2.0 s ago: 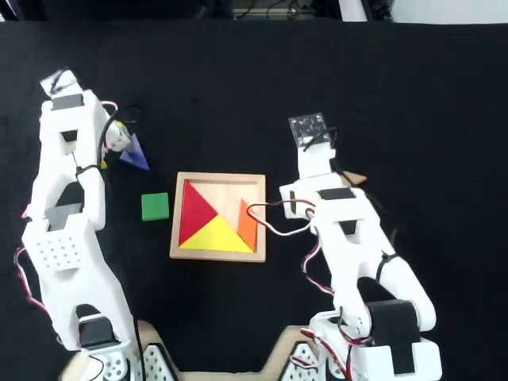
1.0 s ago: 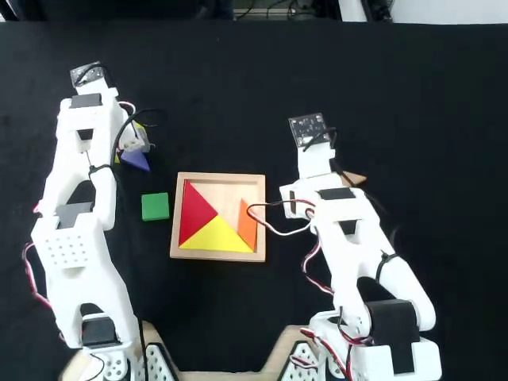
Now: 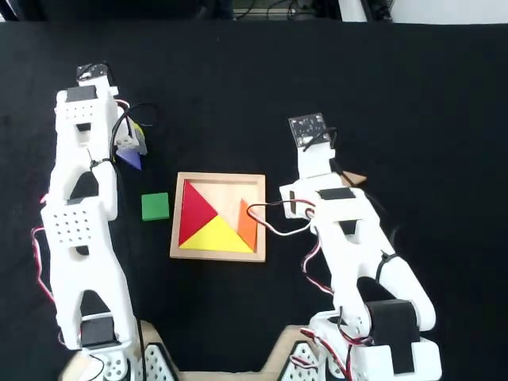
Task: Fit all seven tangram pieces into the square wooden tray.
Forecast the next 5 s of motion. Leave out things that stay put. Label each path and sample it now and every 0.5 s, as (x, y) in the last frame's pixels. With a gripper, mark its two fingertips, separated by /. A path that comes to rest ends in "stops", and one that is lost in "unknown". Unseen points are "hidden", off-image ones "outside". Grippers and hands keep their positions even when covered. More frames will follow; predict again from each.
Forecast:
purple triangle: (131, 155) (130, 155) (130, 155) (130, 151) (155, 153) (213, 171) (252, 188) (260, 203) (260, 202) (258, 199) (251, 195)
left gripper: (119, 162)/(144, 152) (120, 160)/(144, 151) (120, 159)/(143, 151) (121, 154)/(144, 148) (146, 151)/(164, 152) (202, 162)/(209, 177) (241, 175)/(239, 197) (251, 188)/(248, 210) (250, 188)/(248, 211) (250, 183)/(249, 209) (239, 173)/(236, 205)
right gripper: (311, 202)/(325, 199) (311, 202)/(325, 199) (311, 202)/(325, 199) (311, 201)/(325, 199) (327, 197)/(340, 197) (363, 191)/(375, 195) (385, 187)/(397, 193) stops

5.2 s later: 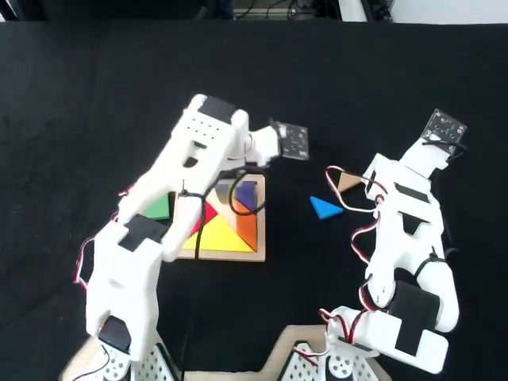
square wooden tray: (218, 217) (218, 217) (221, 216) (224, 216) (224, 216) (224, 216) (224, 216) (224, 216) (223, 212) (223, 217) (219, 229)
large red triangle: (194, 214) (194, 214) (197, 212) (199, 210) (199, 210) (199, 210) (199, 210) (199, 210) (199, 207) (198, 215) (195, 228)
large yellow triangle: (217, 237) (217, 237) (218, 237) (220, 236) (220, 236) (220, 236) (220, 236) (220, 236) (220, 232) (223, 238) (220, 251)
orange parallelogram: (248, 225) (248, 225) (249, 225) (251, 225) (251, 225) (251, 225) (251, 225) (251, 225) (251, 221) (251, 223) (249, 235)
left gripper: (232, 167)/(228, 202) (233, 171)/(229, 203) (237, 175)/(234, 205) (240, 178)/(239, 207) (245, 185)/(244, 215) (230, 169)/(228, 197) (218, 158)/(216, 184) (215, 161)/(214, 184) (213, 165)/(215, 182) (209, 171)/(209, 185) (206, 179)/(203, 194)

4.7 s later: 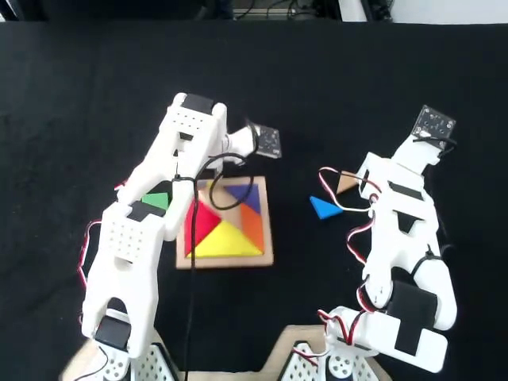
purple triangle: (247, 194) (244, 208) stops
square wooden tray: (223, 222) (217, 234) stops
large red triangle: (198, 221) (193, 232) stops
large yellow triangle: (225, 244) (217, 256) stops
orange parallelogram: (252, 226) (247, 241) stops
left gripper: (207, 175)/(206, 189) (205, 183)/(202, 198) (205, 176)/(204, 195) (182, 155)/(190, 170) (110, 172)/(126, 172) (90, 189)/(108, 182) (104, 205)/(122, 198) (118, 221)/(135, 214) (118, 221)/(135, 214) (118, 221)/(135, 214) (123, 221)/(140, 214)
right gripper: (381, 183)/(393, 190) (381, 183)/(393, 190) (381, 183)/(393, 190) (379, 183)/(391, 190) (379, 183)/(391, 190) (378, 183)/(390, 189) (377, 183)/(390, 188) (376, 183)/(390, 187) (368, 174)/(386, 180) (359, 165)/(383, 173) (348, 169)/(375, 175)

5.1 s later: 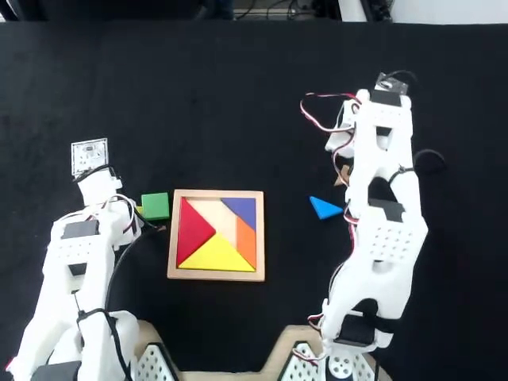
tan triangle: (347, 177) (347, 175) (347, 176) (347, 176) hidden hidden hidden (339, 149) (340, 153) (342, 161) (343, 168)
right gripper: (345, 170)/(374, 175) (351, 161)/(374, 164) (354, 167)/(377, 165) (355, 172)/(378, 168) (352, 169)/(373, 163) (348, 165)/(368, 159) (345, 159)/(364, 153) (341, 153)/(360, 146) (340, 153)/(360, 146) (342, 156)/(363, 150) (343, 159)/(367, 154)

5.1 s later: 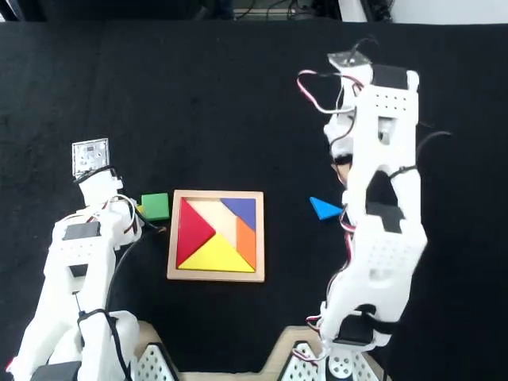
tan triangle: (344, 169) (344, 169) (344, 169) (344, 169) (344, 168) (344, 166) (344, 166) (345, 166) (346, 166) (345, 159) (334, 152)
right gripper: (343, 160)/(367, 155) (341, 160)/(367, 158) (336, 164)/(363, 163) (329, 168)/(357, 166) (329, 167)/(357, 165) (333, 167)/(359, 164) (333, 167)/(359, 164) (335, 167)/(358, 164) (337, 167)/(357, 164) (336, 160)/(356, 156) (326, 152)/(345, 150)

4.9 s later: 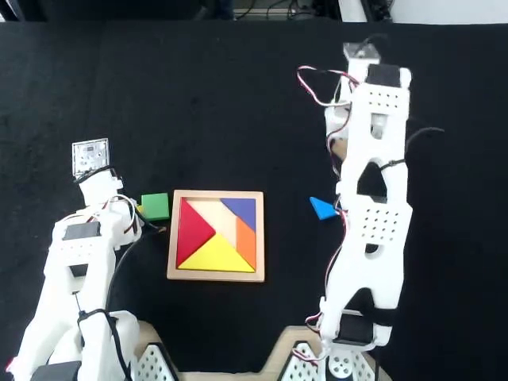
tan triangle: (343, 149) (301, 164) (268, 196) (236, 229) (237, 224) (231, 226) (225, 230) (227, 234) stops
right gripper: (334, 149)/(354, 147) (291, 164)/(311, 161) (258, 197)/(278, 191) (225, 229)/(245, 221) (227, 222)/(247, 221) (221, 224)/(241, 224) (215, 229)/(235, 227) (217, 233)/(237, 230) (219, 237)/(239, 233) (212, 241)/(237, 236) (214, 236)/(237, 232)

